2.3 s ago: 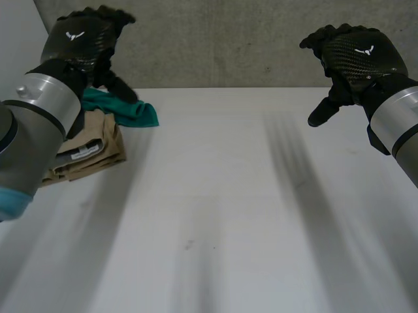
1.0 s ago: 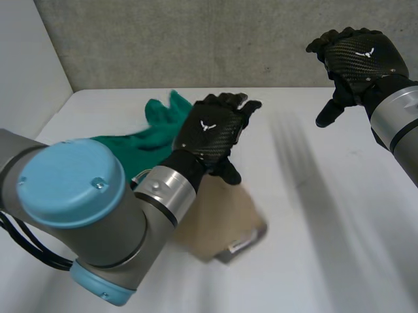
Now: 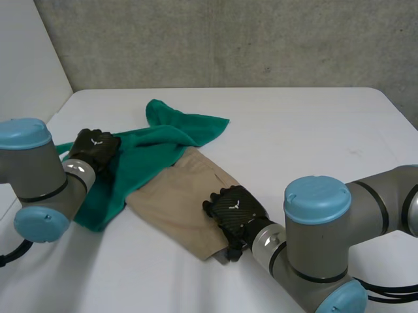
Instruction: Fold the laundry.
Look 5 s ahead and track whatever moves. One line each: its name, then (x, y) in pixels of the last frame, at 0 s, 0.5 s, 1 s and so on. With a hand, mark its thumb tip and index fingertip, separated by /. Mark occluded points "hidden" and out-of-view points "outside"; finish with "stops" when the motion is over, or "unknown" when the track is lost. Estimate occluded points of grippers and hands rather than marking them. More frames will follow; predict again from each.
khaki shorts: (180, 199) (171, 186) (186, 186) (199, 179) (223, 178) (226, 129) (199, 177) (188, 201) (188, 201) (191, 197) (192, 194)
green towel: (136, 156) (98, 127) (51, 142) (64, 153) (68, 156) stops
left robot hand: (111, 179)/(119, 141) (78, 95)/(78, 65) outside (129, 173)/(144, 115) (154, 195)/(168, 158) (122, 109)/(133, 78) (145, 123)/(155, 79) (139, 157)/(152, 100) (120, 237)/(140, 183) (119, 261)/(140, 209) (121, 265)/(141, 214)
right robot hand: (233, 257)/(206, 207) (245, 222)/(223, 190) (276, 210)/(252, 175) (296, 192)/(272, 154) (314, 181)/(291, 143) (345, 73)/(336, 44) (314, 107)/(301, 65) (302, 176)/(277, 122) (280, 248)/(255, 202) (284, 234)/(262, 199) (296, 217)/(275, 184)

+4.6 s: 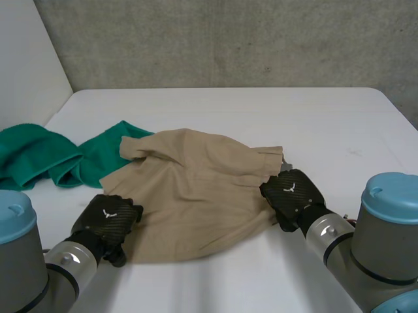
khaki shorts: (191, 196) (192, 193) (193, 192) (200, 189) (203, 185) (204, 188) (212, 125) (215, 75) (222, 155) (229, 197) (228, 211)
left robot hand: (120, 263)/(140, 211) (121, 265)/(141, 215) (118, 257)/(133, 228) (113, 212)/(127, 183) (114, 193)/(127, 165) (115, 174)/(129, 147) (114, 67)/(127, 53) (131, 39)/(139, 22) (132, 199)/(153, 165) (144, 216)/(168, 177) (163, 190)/(189, 151)
right robot hand: (286, 228)/(265, 194) (298, 215)/(278, 181) (298, 216)/(278, 183) (291, 241)/(271, 198) (278, 236)/(263, 201) (312, 178)/(292, 152) (330, 63)/(313, 48) (313, 47)/(304, 22) (307, 183)/(287, 158) (328, 228)/(296, 200) (340, 270)/(297, 234)

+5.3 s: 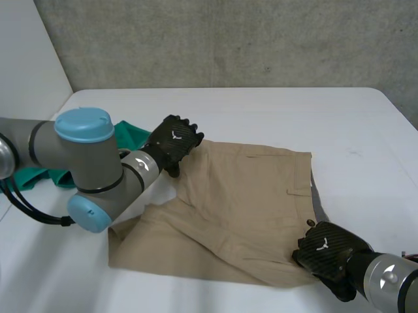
khaki shorts: (227, 217) (226, 215) (225, 215) (225, 215) (224, 215) (223, 215) (222, 215) (224, 208) (227, 200) (229, 183) (236, 185)
left robot hand: (175, 174)/(201, 136) (156, 174)/(174, 143) (156, 171)/(175, 138) (158, 173)/(178, 141) (149, 189)/(166, 161) (140, 212)/(157, 182) (146, 232)/(168, 200) (140, 216)/(163, 180) (131, 192)/(154, 151) (153, 142)/(166, 106) (152, 161)/(165, 115)
right robot hand: (345, 298)/(296, 257) (347, 297)/(300, 255) (346, 296)/(299, 254) (345, 295)/(298, 253) (345, 294)/(298, 252) (345, 293)/(297, 251) (345, 291)/(298, 249) (343, 252)/(302, 215) (341, 204)/(307, 173) (297, 156)/(275, 122) (320, 174)/(302, 144)

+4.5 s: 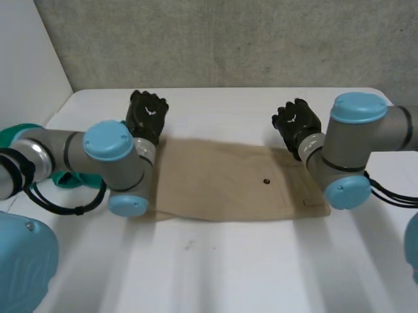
khaki shorts: (229, 183) (236, 185) (244, 187) (249, 191) (252, 197) (255, 203) (255, 203) (255, 203) (256, 201) (266, 180) (317, 134)
left robot hand: (153, 142)/(166, 106) (152, 161)/(165, 115) (152, 180)/(165, 123) (168, 193)/(182, 133) (196, 201)/(211, 143) (224, 209)/(240, 153) (218, 189)/(241, 127) (214, 194)/(246, 126) (209, 207)/(249, 135) (208, 204)/(247, 133) (209, 205)/(246, 133)
right robot hand: (297, 156)/(275, 122) (320, 174)/(302, 144) (343, 192)/(329, 166) (337, 201)/(323, 171) (312, 205)/(295, 164) (287, 208)/(267, 157) (305, 192)/(293, 137) (301, 211)/(289, 156) (292, 230)/(280, 180) (300, 189)/(294, 156) (344, 140)/(345, 112)

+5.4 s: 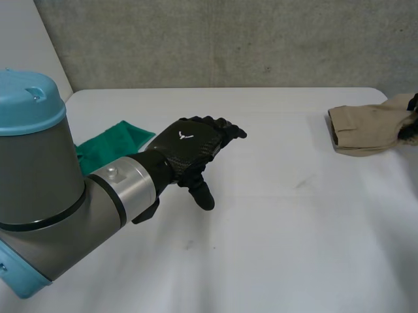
khaki shorts: (377, 125) (382, 129) (385, 131) stops
green towel: (69, 156) (69, 156) (69, 157) (74, 156) (167, 185) (223, 207) (222, 202) (222, 170) (213, 139) (211, 213) (213, 210)
left robot hand: (208, 207)/(244, 136) (180, 167)/(208, 92) (127, 146)/(146, 84) (52, 150)/(61, 123) (150, 182)/(166, 131) (178, 219)/(197, 156) (164, 204)/(180, 159) (170, 155)/(180, 125) (148, 148)/(162, 97) (159, 230)/(180, 173) (172, 212)/(190, 176)
right robot hand: (401, 136)/(410, 108) (366, 98)/(364, 52) (318, 122)/(302, 63) (270, 228)/(237, 169) (302, 211)/(274, 151) (300, 204)/(272, 149) (276, 197)/(253, 157) (256, 155)/(242, 131) (260, 111)/(234, 74) (261, 205)/(228, 152) (285, 224)/(258, 164)

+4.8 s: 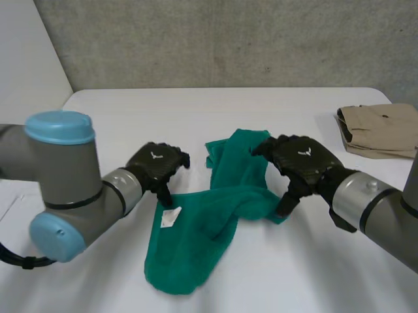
green towel: (213, 210) (213, 210) (209, 202) (192, 170) (174, 144) (172, 138) (212, 176) (233, 199) (229, 197) (223, 192) (209, 160)
left robot hand: (168, 203)/(187, 163) (177, 218)/(193, 189) (172, 194)/(184, 171) (145, 116)/(156, 87) (123, 74)/(138, 51) (101, 56)/(116, 34) (120, 136)/(132, 113) (136, 185)/(145, 161) (128, 176)/(138, 153) (118, 161)/(127, 140) (56, 127)/(69, 104)
right robot hand: (280, 213)/(253, 153) (290, 236)/(262, 176) (290, 234)/(265, 175) (279, 221)/(268, 167) (224, 211)/(218, 160) (242, 168)/(233, 137) (290, 167)/(269, 147) (310, 186)/(287, 166) (320, 190)/(305, 170) (335, 171)/(325, 151) (400, 124)/(369, 101)

